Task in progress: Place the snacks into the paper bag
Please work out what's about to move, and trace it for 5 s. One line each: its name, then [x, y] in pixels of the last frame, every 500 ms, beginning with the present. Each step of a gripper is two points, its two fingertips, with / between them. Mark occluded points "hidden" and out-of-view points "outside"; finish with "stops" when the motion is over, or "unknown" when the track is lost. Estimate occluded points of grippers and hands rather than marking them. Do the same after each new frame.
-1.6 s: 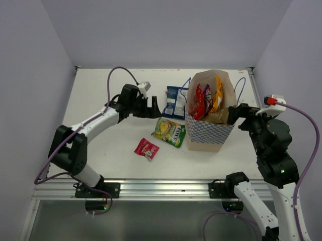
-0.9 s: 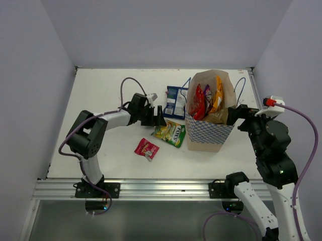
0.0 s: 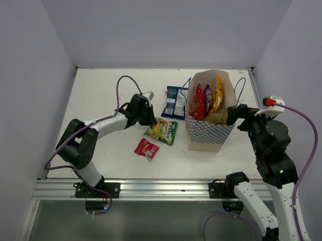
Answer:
green and yellow candy bag: [162, 131] [154, 113] [151, 91] [156, 67] [174, 53] [200, 58] [207, 72] [205, 86] hidden hidden hidden
robot's left gripper: [155, 123]/[156, 123] [149, 105]/[150, 105] [140, 85]/[141, 85] [147, 63]/[148, 62] [167, 54]/[168, 54] [190, 57]/[191, 57] [200, 70]/[201, 70] [204, 80]/[205, 81] [208, 88]/[209, 89] [210, 93]/[212, 93] [205, 83]/[208, 84]

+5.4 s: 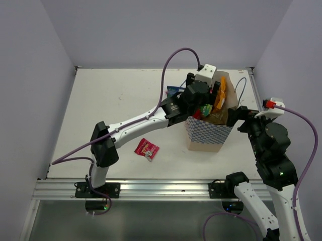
blue and white snack bag: [176, 102] [176, 102] [176, 102] [176, 102] [176, 103] [176, 103] [175, 103] [168, 100] [162, 79] [158, 58] [164, 50]
robot's left gripper: [198, 84]/[214, 90] [184, 73]/[201, 78] [141, 76]/[157, 76] [147, 90]/[159, 89] [159, 95]/[169, 95] [167, 101]/[174, 101] [171, 103]/[171, 103] [163, 99]/[164, 99] [158, 79]/[159, 79] [148, 57]/[149, 57] [157, 54]/[158, 54]

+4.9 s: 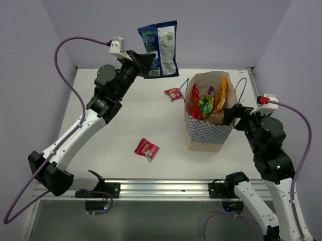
blue and white snack bag: [160, 50] [183, 49] [205, 70] [209, 80] [211, 86] [208, 86] [208, 86] [206, 89] [207, 90] [212, 90] [210, 92]
robot's left gripper: [153, 53]/[154, 54] [175, 53]/[176, 53] [196, 71]/[197, 72] [202, 77]/[203, 78] [206, 86]/[207, 86] [205, 90]/[206, 90] [202, 86]/[203, 86] [194, 89]/[210, 91] [198, 95]/[202, 96] [205, 94]/[205, 94] [200, 98]/[204, 98]

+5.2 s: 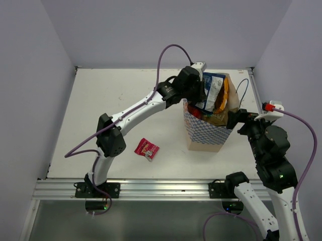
blue and white snack bag: [210, 93] [209, 97] [206, 99] [203, 99] [203, 100] [206, 102] [210, 104] [208, 103] stops
robot's left gripper: [204, 98]/[206, 98] [206, 105]/[207, 105] [201, 108]/[206, 109] [189, 90]/[204, 96] [196, 85]/[206, 90] [200, 97]/[209, 101] [204, 97]/[213, 103] [203, 91]/[217, 102] [205, 75]/[220, 89] [175, 62]/[194, 72] [140, 89]/[157, 94]

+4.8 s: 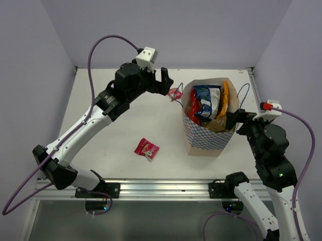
small red snack packet: [147, 149] [147, 149] [147, 149] [147, 149] [150, 149] [150, 136] [149, 110] [146, 80] [161, 66] [197, 81] [210, 107]
robot's left gripper: [153, 74]/[172, 80] [133, 117]/[149, 120] [134, 142]/[149, 145] [140, 145]/[148, 147] [143, 146]/[144, 147] [144, 136]/[144, 136] [142, 112]/[142, 112] [136, 83]/[136, 83] [146, 68]/[146, 68] [185, 79]/[185, 79] [201, 103]/[201, 103]

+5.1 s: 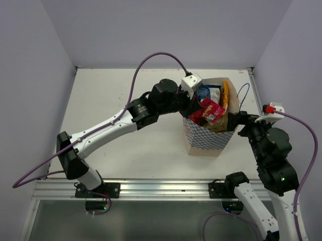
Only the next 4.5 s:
small red snack packet: [211, 110] [202, 122] stops
robot's left gripper: [201, 106]/[201, 106] [194, 103]/[205, 115] [181, 83]/[197, 98] [151, 72]/[170, 78] [146, 82]/[162, 80] [155, 95]/[170, 96] [166, 95]/[176, 97] [170, 96]/[177, 98] [170, 97]/[177, 99] [174, 98]/[174, 98]

